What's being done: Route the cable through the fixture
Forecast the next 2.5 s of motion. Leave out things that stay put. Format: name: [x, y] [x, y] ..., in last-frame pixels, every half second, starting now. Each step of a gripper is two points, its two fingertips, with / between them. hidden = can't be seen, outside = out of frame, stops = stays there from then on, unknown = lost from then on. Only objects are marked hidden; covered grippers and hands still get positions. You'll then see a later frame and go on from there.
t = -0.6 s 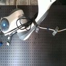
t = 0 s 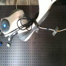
robot's right gripper: [18, 30]/[18, 30] [20, 33]/[21, 33] [18, 29]/[19, 29] [19, 30]/[19, 30] [19, 28]/[20, 28] [19, 27]/[19, 27]

